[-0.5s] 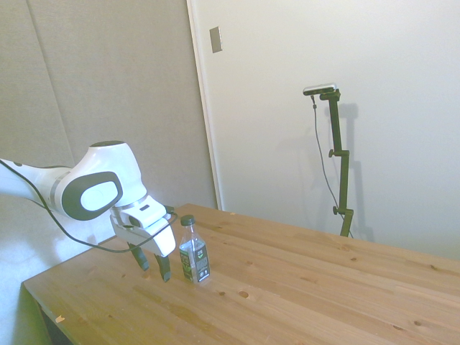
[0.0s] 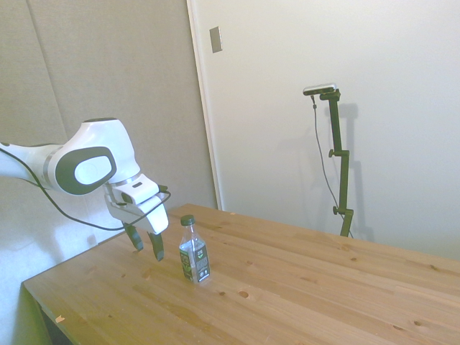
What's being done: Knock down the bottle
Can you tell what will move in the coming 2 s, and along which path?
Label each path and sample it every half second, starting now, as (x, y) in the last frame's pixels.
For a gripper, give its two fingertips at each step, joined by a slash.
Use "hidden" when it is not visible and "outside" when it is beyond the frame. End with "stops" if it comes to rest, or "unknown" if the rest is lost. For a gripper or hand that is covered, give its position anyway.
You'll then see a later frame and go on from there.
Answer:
clear bottle with green cap: (194, 254) (194, 254) (195, 253) (206, 251) (220, 251)
robot gripper: (160, 259)/(139, 249) (170, 245)/(159, 238) (180, 235)/(175, 232) (200, 224)/(198, 222) (216, 222)/(214, 221)

